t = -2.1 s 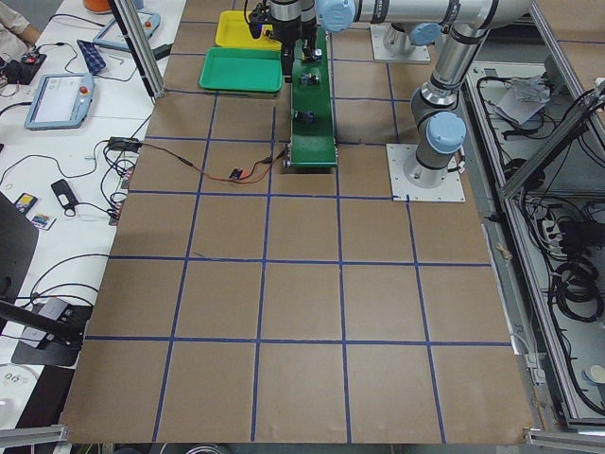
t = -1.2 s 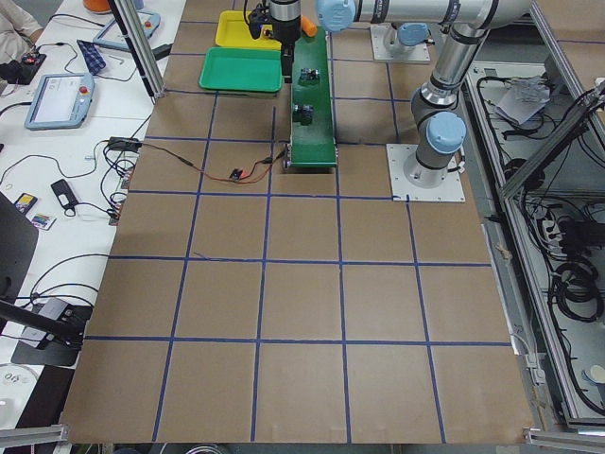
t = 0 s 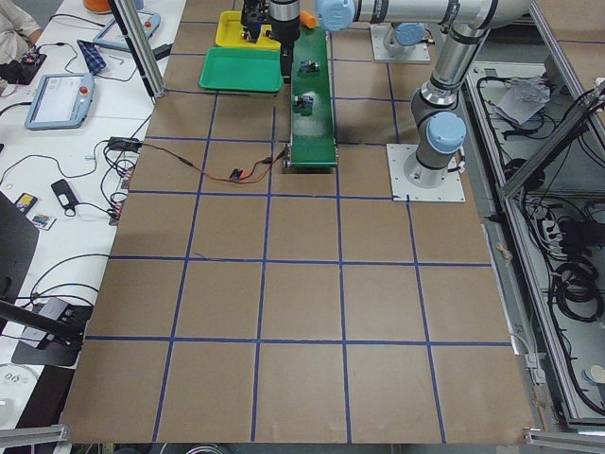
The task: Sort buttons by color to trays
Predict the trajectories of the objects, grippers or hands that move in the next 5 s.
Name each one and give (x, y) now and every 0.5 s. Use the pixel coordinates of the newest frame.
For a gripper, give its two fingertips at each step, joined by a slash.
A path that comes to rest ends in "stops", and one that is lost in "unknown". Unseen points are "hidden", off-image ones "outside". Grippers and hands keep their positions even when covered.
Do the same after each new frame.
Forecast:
green push button: (309, 67) (309, 64) (309, 61) (308, 58) (308, 56) hidden hidden hidden (253, 66) stops
green push button: (302, 101) (302, 98) (302, 94) (302, 91) (302, 87) (302, 85) (302, 82) (302, 79) (302, 75) (302, 73) (302, 70)
robot's right gripper: (246, 33)/(254, 22) (269, 27)/(276, 15) (289, 37)/(296, 25) (297, 56)/(303, 43) (305, 61)/(309, 52) (299, 52)/(301, 47) (271, 41)/(274, 37) (252, 65)/(255, 60) (256, 61)/(263, 49) (280, 49)/(285, 37) (296, 62)/(300, 48)

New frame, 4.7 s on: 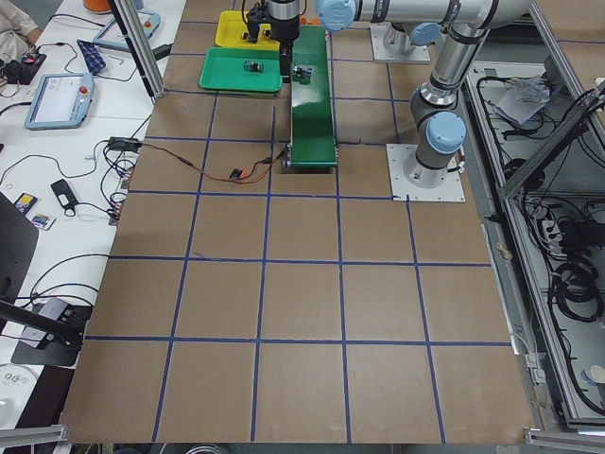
green push button: (302, 72) (302, 69) (302, 66) (302, 63) (282, 56) (262, 48) (250, 47) (248, 52) (245, 57) stops
robot's right gripper: (288, 54)/(293, 41) (298, 64)/(302, 50) (300, 71)/(304, 57) (302, 72)/(304, 64) (292, 60)/(294, 56) (262, 44)/(264, 40) (248, 58)/(250, 53) (253, 46)/(258, 33) (291, 5)/outside outside outside

